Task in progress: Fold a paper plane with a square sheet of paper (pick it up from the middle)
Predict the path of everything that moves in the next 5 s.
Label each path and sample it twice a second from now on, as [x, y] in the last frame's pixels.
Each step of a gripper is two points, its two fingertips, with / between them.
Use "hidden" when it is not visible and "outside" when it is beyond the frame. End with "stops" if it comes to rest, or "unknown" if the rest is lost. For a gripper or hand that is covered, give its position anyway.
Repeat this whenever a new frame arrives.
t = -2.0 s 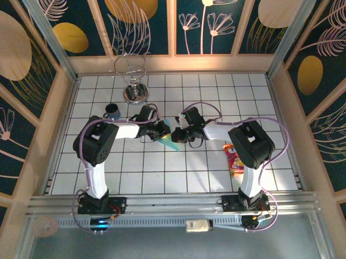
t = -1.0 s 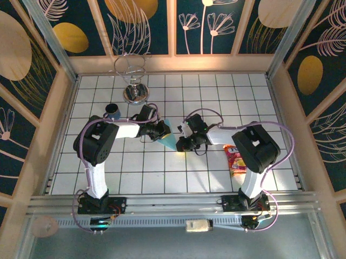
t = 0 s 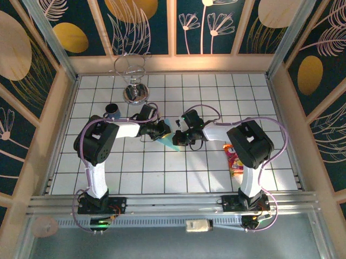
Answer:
robot's left gripper: [169, 133]/[170, 133] [168, 127]/[169, 126] [170, 135]/[170, 135] [169, 135]/[170, 134] [160, 126]/[161, 125] [151, 116]/[153, 116] [157, 121]/[158, 121] [164, 125]/[166, 124] [155, 118]/[156, 117] [148, 112]/[151, 111] [147, 124]/[151, 120]
robot's right gripper: [173, 143]/[173, 143] [173, 143]/[174, 143] [173, 143]/[173, 143] [172, 143]/[173, 143] [171, 142]/[171, 142] [172, 143]/[172, 142] [173, 144]/[173, 144] [173, 144]/[173, 144] [173, 144]/[173, 144] [172, 143]/[173, 143] [173, 122]/[177, 123]

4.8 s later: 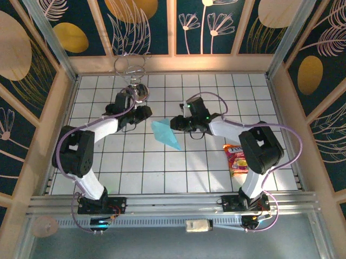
light blue folded paper: [165, 133] [165, 133] [165, 133] [164, 129] [162, 115] [161, 109] [161, 108] [163, 106] [158, 105] [154, 111] [150, 119]
robot's left gripper: [146, 115]/[151, 112] [148, 126]/[152, 122] [149, 124]/[153, 120] [150, 122]/[153, 118] [157, 111]/[160, 108] [162, 110]/[164, 107] [164, 112]/[166, 109] [166, 109]/[166, 108] [163, 110]/[163, 110] [148, 112]/[149, 112] [147, 123]/[148, 123]
robot's right gripper: [170, 126]/[175, 126] [170, 127]/[174, 128] [167, 127]/[170, 127] [168, 123]/[168, 123] [169, 104]/[169, 104] [168, 103]/[168, 103] [167, 101]/[167, 101] [169, 100]/[169, 100] [185, 93]/[189, 95] [201, 94]/[209, 97] [208, 99]/[215, 103]

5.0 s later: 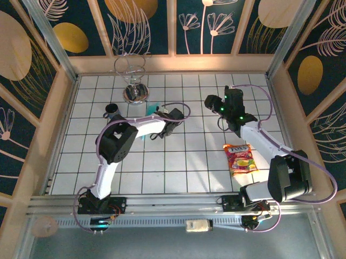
light blue folded paper: [150, 119] [152, 120] [154, 121] [155, 122] [155, 122] [158, 125] [164, 131] stops
robot's left gripper: [147, 123]/[148, 123] [150, 125]/[154, 126] [165, 129]/[172, 130] [156, 121]/[167, 120] [149, 124]/[159, 121] [152, 128]/[157, 125] [159, 136]/[162, 132] [156, 137]/[161, 134] stops
robot's right gripper: [208, 99]/[215, 103] [208, 99]/[215, 104] [208, 99]/[216, 104] [202, 103]/[210, 108] [191, 111]/[199, 116] [180, 118]/[187, 123] [173, 124]/[179, 130] [170, 128]/[176, 134] [169, 131]/[175, 137] [169, 135]/[175, 140] [168, 134]/[171, 137]

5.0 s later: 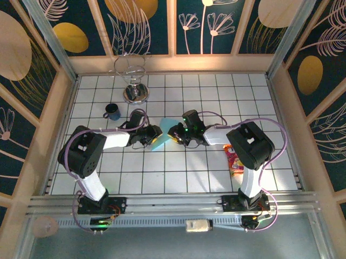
light blue folded paper: [165, 133] [169, 130] [173, 127] [177, 125] [177, 126] [177, 126] [178, 125] [179, 126] [181, 128] [183, 130] [186, 132]
robot's left gripper: [157, 137]/[161, 134] [156, 137]/[161, 133] [158, 124]/[167, 122] [163, 127]/[173, 132] [169, 131]/[175, 136] [170, 133]/[174, 137] [171, 135]/[173, 137] [171, 136]/[174, 138] [172, 137]/[173, 138] [174, 140]/[174, 141] [177, 142]/[177, 143]
robot's right gripper: [168, 134]/[171, 137] [171, 136]/[171, 136] [177, 129]/[177, 129] [181, 126]/[181, 127] [180, 127]/[180, 127] [179, 127]/[179, 128] [181, 126]/[181, 126] [181, 127]/[181, 127] [180, 125]/[185, 132] [192, 121]/[199, 129] [196, 127]/[203, 134]

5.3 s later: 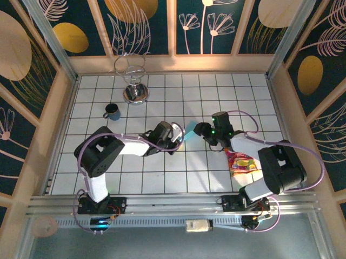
robot's left gripper: [179, 143]/[180, 143] [183, 143]/[183, 143] [182, 143]/[183, 143] [183, 143]/[183, 143] [182, 142]/[184, 143] [178, 144]/[181, 144] [177, 144]/[179, 144] [175, 142]/[178, 142] [181, 135]/[183, 135] [184, 140]/[185, 140] [183, 142]/[184, 142]
robot's right gripper: [195, 130]/[203, 136] [192, 131]/[199, 135] [192, 132]/[199, 136] [190, 133]/[197, 136] stops

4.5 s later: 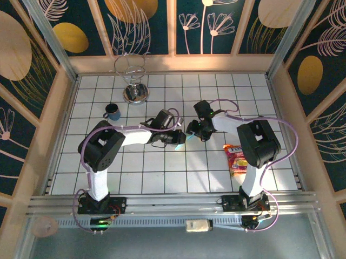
robot's right gripper: [189, 134]/[198, 138] [189, 134]/[198, 138] [189, 133]/[198, 137] [191, 121]/[196, 124] [185, 128]/[188, 129] [186, 129]/[189, 131] [188, 131]/[190, 132] [189, 132]/[191, 134] [188, 131]/[190, 132] [192, 126]/[200, 130] [195, 128]/[202, 130]

